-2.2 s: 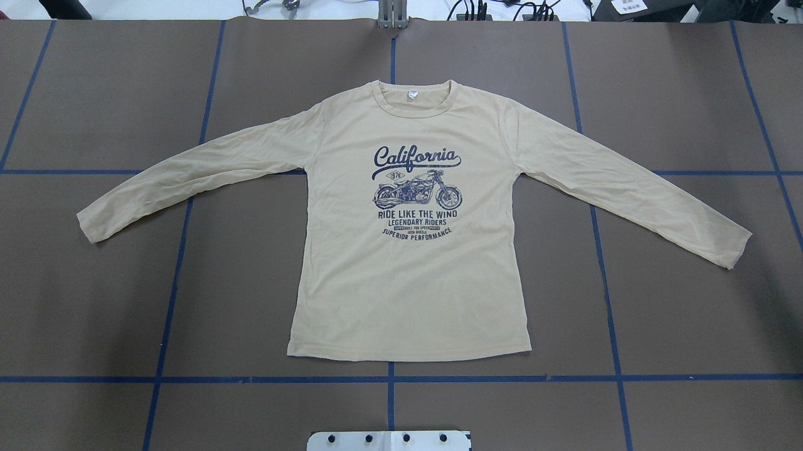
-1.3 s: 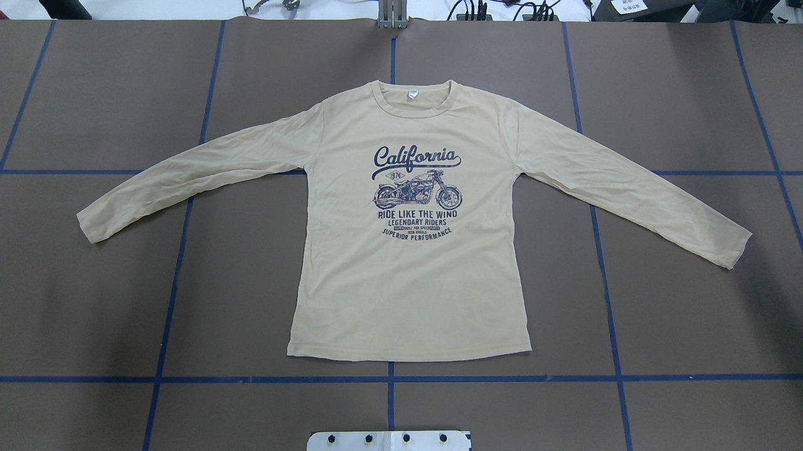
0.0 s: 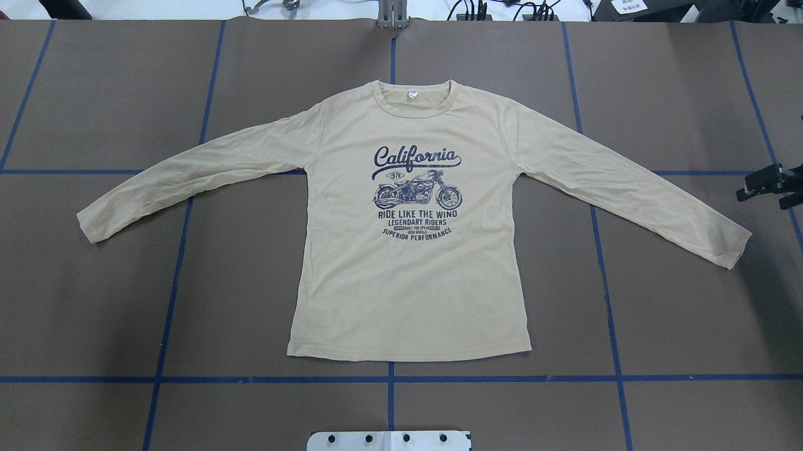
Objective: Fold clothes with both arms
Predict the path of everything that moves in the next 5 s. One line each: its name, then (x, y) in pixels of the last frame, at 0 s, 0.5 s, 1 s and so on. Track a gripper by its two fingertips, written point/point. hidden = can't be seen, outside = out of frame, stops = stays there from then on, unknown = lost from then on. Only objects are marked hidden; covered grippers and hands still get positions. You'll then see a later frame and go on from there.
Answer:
robot's right gripper: (740, 200)/(779, 207) (743, 226)/(780, 231) (739, 229)/(775, 234) (737, 230)/(765, 234) (739, 230)/(755, 232) (739, 231)/(753, 232) (737, 232)/(759, 235) (737, 235)/(757, 238) (744, 237)/(744, 237) (708, 211)/(708, 211) (609, 165)/(609, 165)

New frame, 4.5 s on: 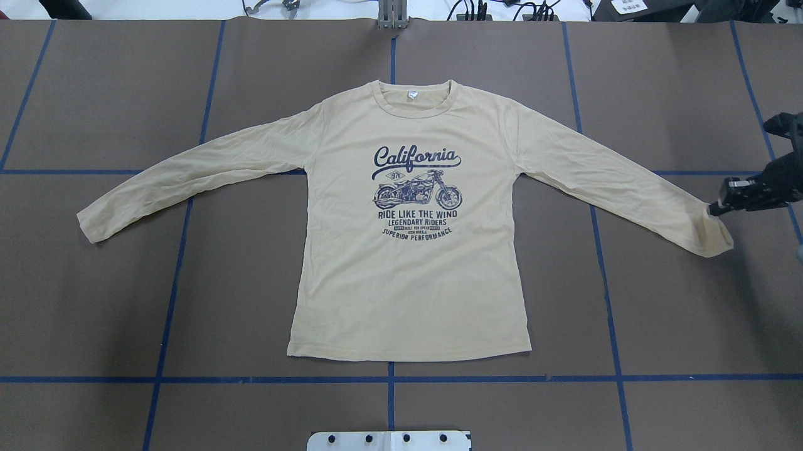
cream long-sleeve printed shirt: (412, 215) (403, 214) (393, 215) (385, 216) (380, 217) stops
robot's left gripper: outside outside outside outside outside outside outside outside (14, 174)/(53, 179) (38, 186)/(73, 189) (59, 194)/(89, 196)
robot's right gripper: (710, 212)/(710, 212) (611, 166)/(611, 166) (524, 125)/(524, 125) (429, 92)/(429, 93) (351, 96)/(351, 96) (310, 118)/(310, 118) (279, 116)/(300, 122) (283, 93)/(330, 112) (434, 97)/(478, 113) (559, 104)/(604, 111) (612, 115)/(657, 121)

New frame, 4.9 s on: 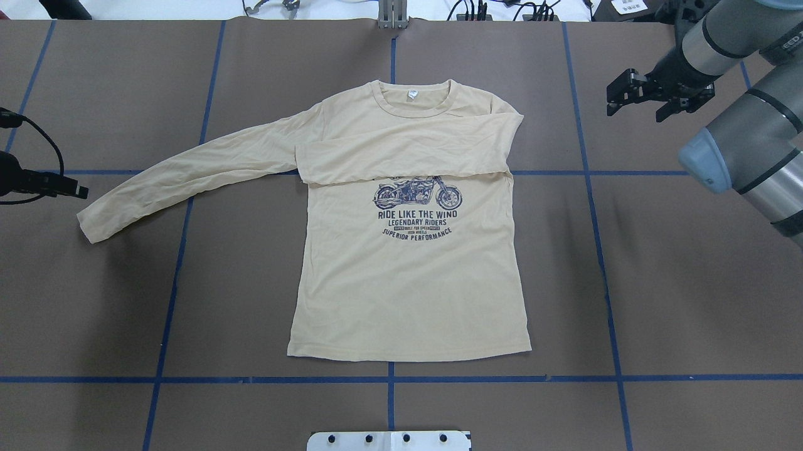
robot's left gripper: (55, 192)/(86, 194) (69, 201)/(94, 204) (68, 208)/(90, 210) (70, 212)/(90, 214) (73, 213)/(90, 214) (74, 213)/(89, 214) (74, 213)/(89, 215) (74, 215)/(89, 216) (77, 215)/(88, 216) stops

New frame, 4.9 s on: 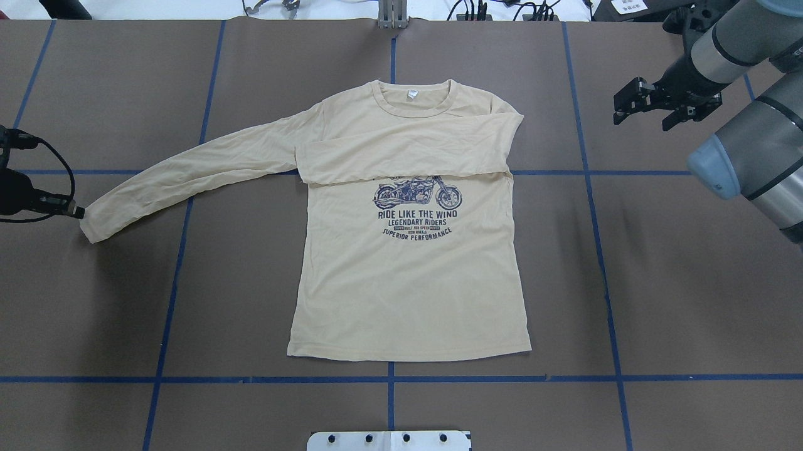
cream long-sleeve printed shirt: (376, 218) (376, 218) (376, 218) (376, 218) (376, 218) (377, 218) (382, 218) (388, 218) (394, 218) (399, 219) (403, 220)
robot's left gripper: (83, 214)/(83, 215) (75, 219)/(84, 220) (73, 221)/(87, 222) (75, 221)/(88, 222) (77, 222)/(90, 223) (84, 222)/(85, 222) (97, 209)/(97, 209) (159, 162)/(159, 162) (247, 123)/(247, 123) (322, 102)/(323, 102) (409, 104)/(409, 104)

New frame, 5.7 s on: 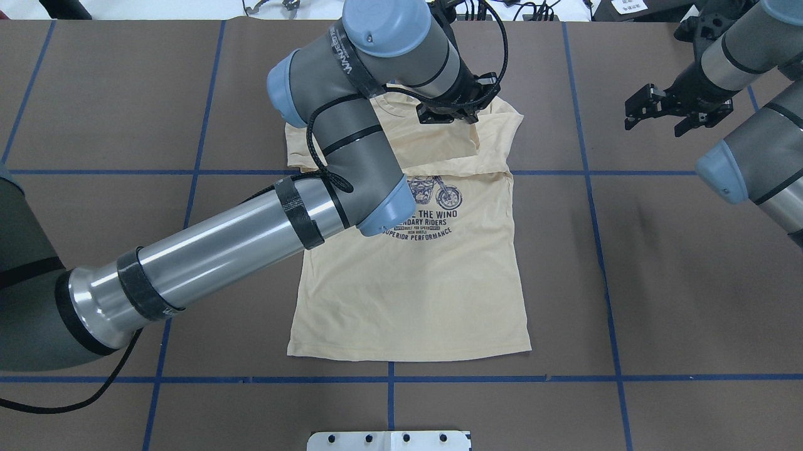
robot's left gripper: (473, 118)/(473, 118) (479, 132)/(483, 130) (454, 140)/(496, 122) (383, 156)/(422, 140) (322, 162)/(359, 148) (298, 160)/(334, 148) (296, 160)/(333, 148) (293, 163)/(329, 150) stops
robot's right gripper: (627, 127)/(673, 133) (626, 127)/(672, 133) (604, 128)/(649, 138) (549, 175)/(593, 196) (526, 275)/(568, 299) (519, 321)/(556, 351) (514, 332)/(548, 361) (508, 334)/(539, 360) (510, 335)/(539, 359) (515, 339)/(532, 352) (521, 343)/(521, 343)

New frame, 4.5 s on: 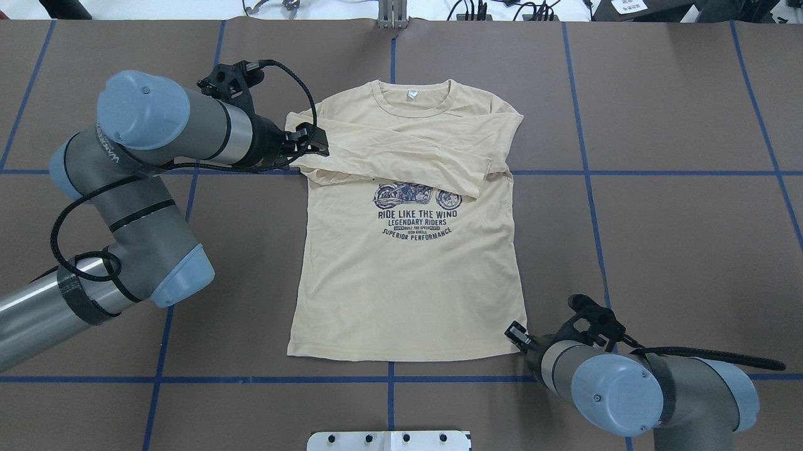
robot's left gripper: (290, 164)/(326, 152) (290, 165)/(326, 152) (267, 196)/(304, 179) (265, 279)/(306, 259) (256, 332)/(295, 309) (276, 347)/(312, 326) (279, 350)/(309, 333) (283, 349)/(308, 335) (281, 351)/(305, 337) (283, 356)/(306, 343) (287, 354)/(301, 347)
robot's right gripper: (515, 339)/(532, 352) (521, 343)/(521, 343) (519, 343)/(519, 343) (517, 344)/(517, 344) stops

